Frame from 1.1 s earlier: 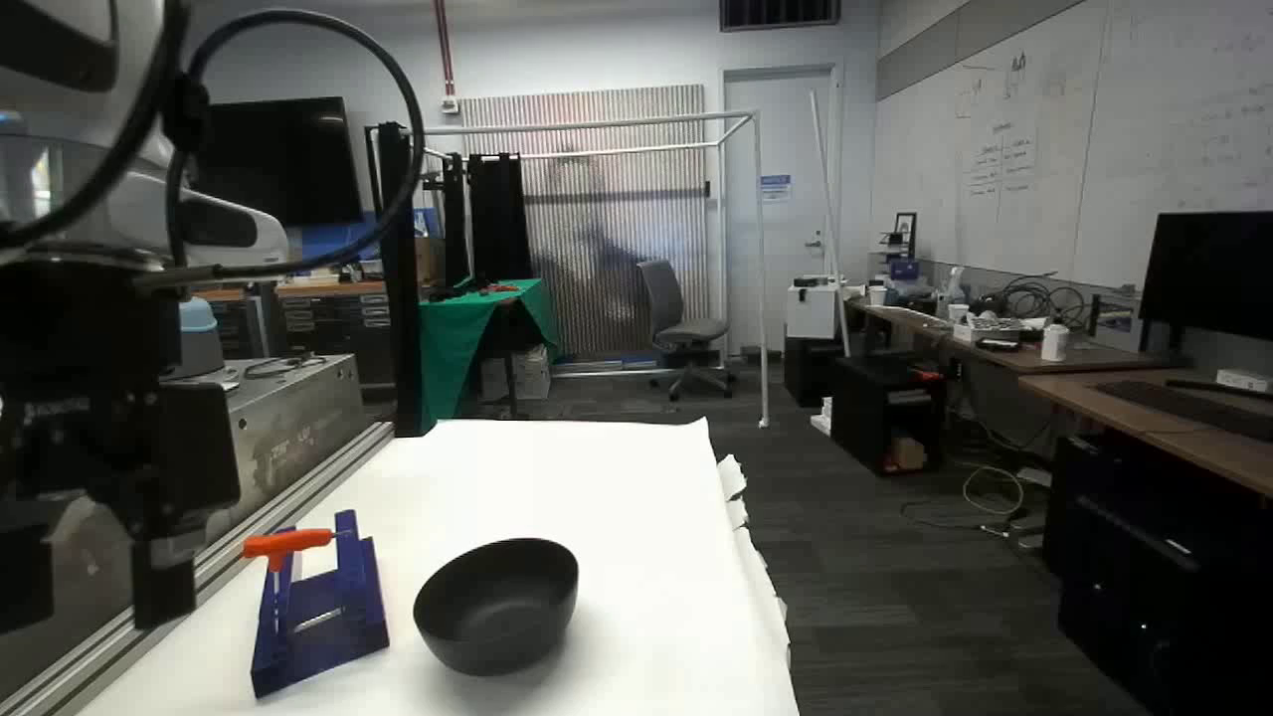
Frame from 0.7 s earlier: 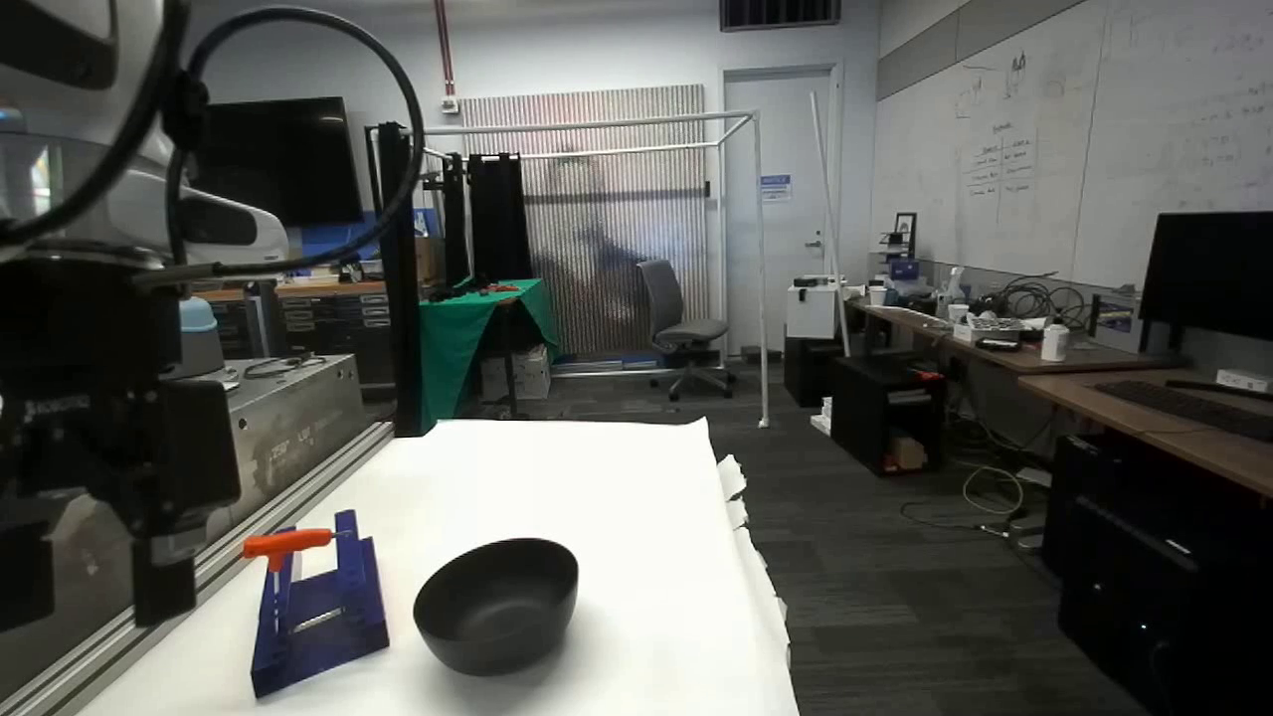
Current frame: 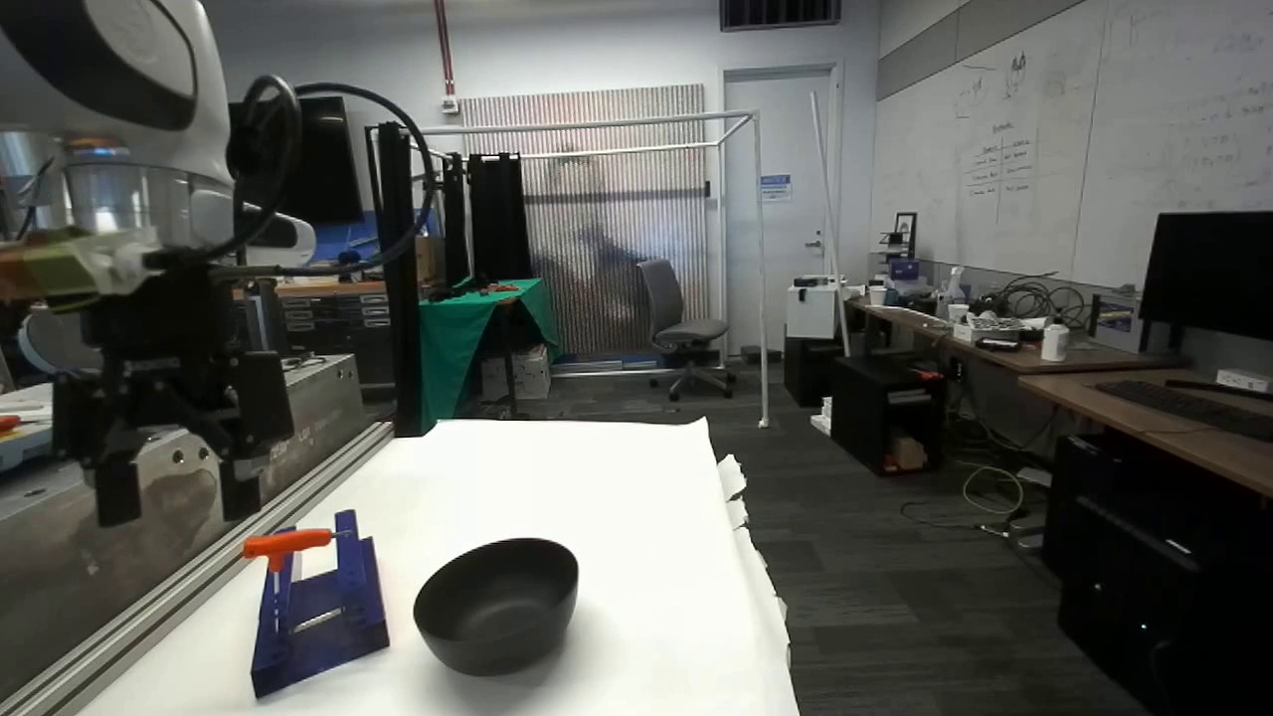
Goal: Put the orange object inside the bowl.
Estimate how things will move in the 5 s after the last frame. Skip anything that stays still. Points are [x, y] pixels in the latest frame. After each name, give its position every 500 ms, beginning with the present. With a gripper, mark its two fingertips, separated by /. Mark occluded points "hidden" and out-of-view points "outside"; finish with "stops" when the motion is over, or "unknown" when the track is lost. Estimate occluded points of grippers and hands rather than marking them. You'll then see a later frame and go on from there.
orange T-handle hex key: [284, 563] [284, 563] [284, 564] [284, 565] [282, 565] [284, 565] [284, 563] [285, 562] [292, 543] [309, 444] [430, 430]
gripper: [241, 518]/[127, 524] [275, 513]/[204, 501] [301, 527]/[264, 500] [302, 537]/[282, 507] [298, 538]/[288, 507] [282, 539]/[282, 505] [277, 547]/[282, 512] [291, 559]/[293, 539] [300, 541]/[301, 533] [316, 432]/[316, 425] [432, 417]/[431, 413]

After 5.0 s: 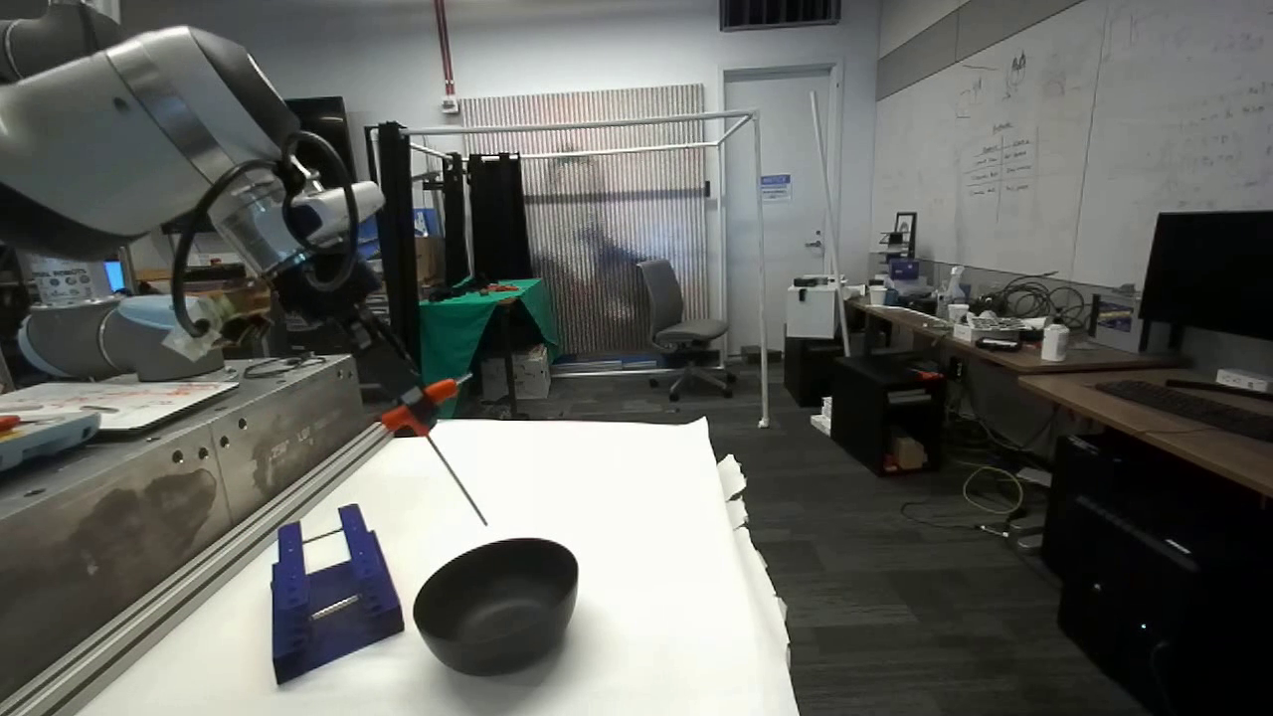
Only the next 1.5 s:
orange T-handle hex key: [430, 430] [442, 480] [455, 531] [463, 565]
gripper: [432, 417]/[431, 413] [460, 505]/[460, 502] [453, 515]/[450, 510] [413, 496]/[394, 487]

